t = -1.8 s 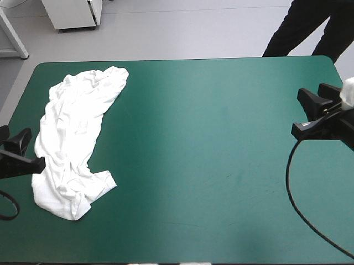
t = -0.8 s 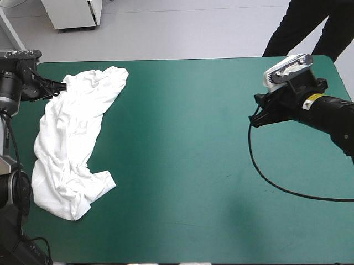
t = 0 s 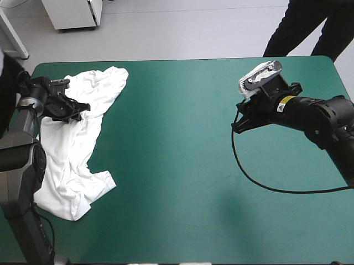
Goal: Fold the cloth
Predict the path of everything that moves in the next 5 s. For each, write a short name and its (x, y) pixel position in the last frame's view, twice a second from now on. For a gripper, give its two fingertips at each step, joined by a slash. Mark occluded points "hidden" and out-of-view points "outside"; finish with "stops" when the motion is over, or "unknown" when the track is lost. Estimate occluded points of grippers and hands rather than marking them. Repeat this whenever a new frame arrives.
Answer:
white T-shirt: (74, 141) (109, 146) (166, 157) (191, 165) (188, 166) (188, 166) (188, 166) (188, 166) (188, 166) (190, 166) (183, 154)
left gripper: (65, 119)/(67, 120) (121, 125)/(123, 125) (186, 150)/(189, 150) (211, 165)/(216, 166) (211, 159)/(224, 147) (139, 154)/(151, 139) (102, 183)/(112, 168) (108, 182)/(114, 171) (113, 181)/(117, 174) (116, 182)/(119, 179) (90, 158)/(93, 158)
right gripper: (238, 105)/(256, 99) (248, 110)/(266, 104) (263, 122)/(279, 115) (272, 138)/(287, 130) (272, 147)/(288, 138) (280, 166)/(298, 161) (271, 163)/(288, 160) (263, 150)/(277, 156) (256, 139)/(267, 150) (256, 137)/(264, 139) (273, 113)/(278, 114)

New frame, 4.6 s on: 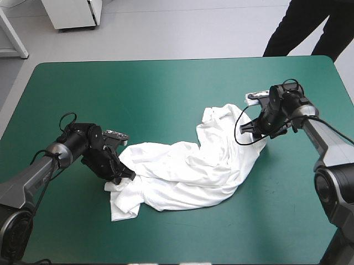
white T-shirt: (190, 166) (182, 151) (173, 136) (167, 126) (170, 135) (173, 143) (176, 148) (179, 151) stops
left gripper: (117, 182)/(119, 181) (84, 152)/(86, 152) (51, 122)/(54, 123) (33, 97)/(36, 99) (68, 89)/(70, 90) (103, 81)/(105, 80) (118, 80)/(120, 78) (120, 82)/(123, 80) (118, 86)/(124, 81) (115, 119)/(122, 109) (117, 153)/(121, 142)
right gripper: (256, 136)/(263, 136) (277, 107)/(282, 108) (298, 77)/(301, 80) (311, 57)/(312, 61) (298, 72)/(299, 75) (285, 87)/(286, 89) (275, 93)/(277, 95) (268, 93)/(270, 95) (276, 81)/(278, 89) (289, 87)/(294, 103) (289, 107)/(296, 125)

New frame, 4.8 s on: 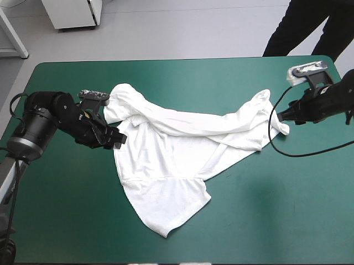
white T-shirt: (180, 152) (180, 152) (180, 151) (180, 151) (180, 150) (180, 149) (182, 146) (184, 142) (171, 151) (172, 154) (195, 144)
left gripper: (116, 148)/(121, 135) (119, 159)/(123, 150) (122, 171)/(125, 165) (124, 180)/(126, 177) (123, 180)/(125, 177) (122, 176)/(124, 173) (118, 160)/(120, 158) (114, 144)/(116, 142) outside outside (96, 35)/(98, 32)
right gripper: (291, 104)/(298, 123) (286, 110)/(293, 127) (281, 117)/(288, 132) (277, 122)/(283, 135) (275, 126)/(279, 133) (276, 126)/(278, 128) (283, 115)/(285, 117) (290, 104)/(291, 106) outside outside (317, 45)/(319, 48)

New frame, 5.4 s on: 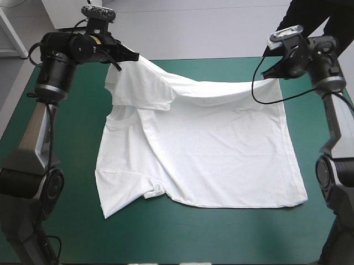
white T-shirt: (195, 143) (197, 147) (198, 149) (198, 149) (198, 149) (198, 149) (198, 149) (198, 149) (198, 149) (183, 145) (150, 137)
left gripper: (117, 47)/(119, 45) (129, 73)/(131, 70) (128, 87)/(135, 80) (115, 116)/(127, 108) (106, 179)/(112, 166) (107, 191)/(105, 179) (108, 193)/(100, 183) (104, 192)/(99, 184) (102, 191)/(102, 187) (84, 165)/(86, 164) (45, 111)/(47, 110)
right gripper: (278, 75)/(280, 77) (274, 88)/(276, 90) (271, 89)/(274, 97) (301, 76)/(305, 93) (274, 131)/(283, 149) (262, 145)/(273, 163) (255, 150)/(267, 166) (255, 150)/(268, 166) (258, 148)/(269, 165) (255, 147)/(266, 163) (249, 146)/(260, 162)

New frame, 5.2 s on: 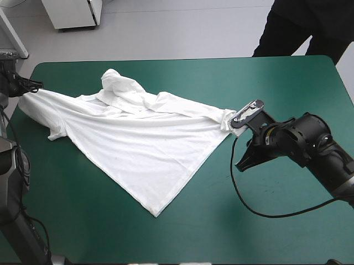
white T-shirt: (137, 134) (137, 135) (137, 135) (137, 135) (137, 135) (137, 135) (137, 135) (137, 135) (137, 135) (137, 135) (159, 128)
left gripper: (31, 91)/(33, 89) (42, 104)/(44, 99) (50, 101)/(55, 93) (76, 107)/(87, 100) (115, 164)/(127, 151) (143, 205)/(155, 189) (153, 216)/(162, 203) (153, 213)/(158, 206) (153, 210)/(157, 206) (152, 208)/(155, 206) (126, 183)/(127, 180)
right gripper: (247, 146)/(257, 161) (247, 145)/(256, 161) (242, 149)/(252, 165) (238, 141)/(248, 157) (242, 113)/(251, 128) (243, 96)/(251, 111) (240, 96)/(248, 111) (237, 97)/(245, 111) (230, 107)/(235, 116) (223, 118)/(225, 121) (257, 99)/(259, 99)

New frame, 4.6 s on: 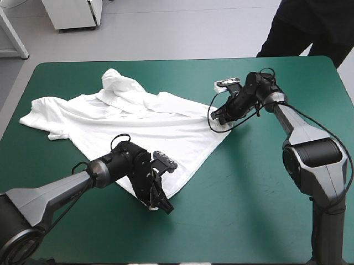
white T-shirt: (137, 135) (164, 126) (191, 118) (195, 124) (194, 133) (199, 136) (208, 140) (211, 148) stops
left gripper: (152, 208)/(155, 206) (120, 177)/(120, 173) (87, 147)/(86, 140) (86, 109)/(86, 104) (93, 69)/(94, 66) (110, 52)/(113, 50) (132, 71)/(134, 69) (135, 87)/(139, 83) (124, 86)/(133, 81) (120, 113)/(132, 107) (124, 155)/(133, 146)
right gripper: (222, 120)/(223, 122) (265, 94)/(268, 94) (309, 68)/(312, 66) (299, 62)/(302, 61) (277, 60)/(279, 61) (261, 59)/(263, 62) (257, 73)/(259, 75) (260, 84)/(262, 90) (279, 67)/(282, 81) (276, 102)/(281, 120) (276, 139)/(282, 159)

